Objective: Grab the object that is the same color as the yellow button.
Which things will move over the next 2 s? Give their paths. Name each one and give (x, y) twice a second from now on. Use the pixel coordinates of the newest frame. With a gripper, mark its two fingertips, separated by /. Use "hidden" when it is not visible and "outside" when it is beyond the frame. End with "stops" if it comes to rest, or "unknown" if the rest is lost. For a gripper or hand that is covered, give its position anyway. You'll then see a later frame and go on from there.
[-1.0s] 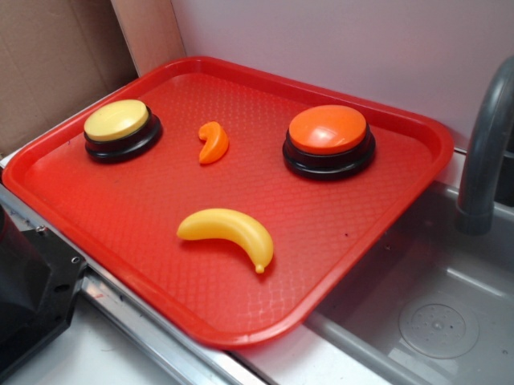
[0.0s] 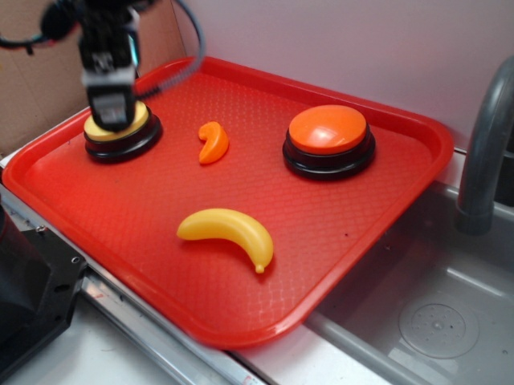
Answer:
robot's right gripper: (130, 72)/(128, 113) (205, 169)/(179, 217) (244, 212)/(217, 260) (245, 231)/(220, 268) (218, 207)/(205, 236)

